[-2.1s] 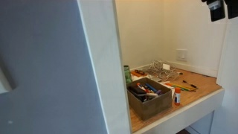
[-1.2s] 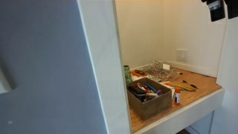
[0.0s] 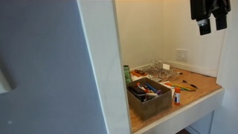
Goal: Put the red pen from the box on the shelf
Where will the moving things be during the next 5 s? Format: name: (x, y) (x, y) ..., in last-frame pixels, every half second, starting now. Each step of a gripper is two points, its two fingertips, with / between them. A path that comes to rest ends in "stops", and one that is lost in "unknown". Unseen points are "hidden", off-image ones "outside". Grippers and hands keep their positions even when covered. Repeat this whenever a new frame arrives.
gripper: (222, 28)/(207, 33) (220, 49)/(206, 54) (221, 70)/(208, 74) (216, 76)/(203, 80) (216, 76)/(203, 80) (195, 75)/(182, 79) (171, 77)/(158, 78) (161, 81)/(148, 80) (156, 85)/(144, 85) (155, 88)/(145, 88) (153, 89)/(149, 89)

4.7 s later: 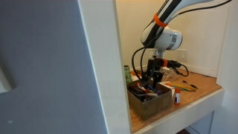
red pen: (147, 90) (147, 90) (147, 90) (147, 90) (148, 89) (160, 83) (172, 77) (177, 76) (180, 77) (182, 78) (184, 80)
gripper: (154, 88)/(146, 88) (154, 89)/(148, 90) (152, 90)/(146, 90) (150, 92)/(146, 92) (149, 87)/(146, 87) (154, 71)/(151, 71) (170, 70)/(167, 70) (184, 74)/(180, 75) (181, 74)/(177, 75) (183, 74)/(179, 75) (183, 76)/(180, 76)

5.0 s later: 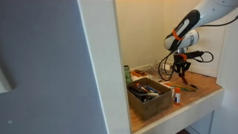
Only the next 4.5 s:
gripper: (183, 76)/(180, 76) (183, 78)/(181, 79) (183, 80)/(181, 81) (181, 81)/(177, 82) (182, 73)/(173, 76) (180, 62)/(170, 64) (173, 53)/(162, 55) (167, 50)/(156, 52) (171, 52)/(160, 54) (177, 53)/(165, 55)

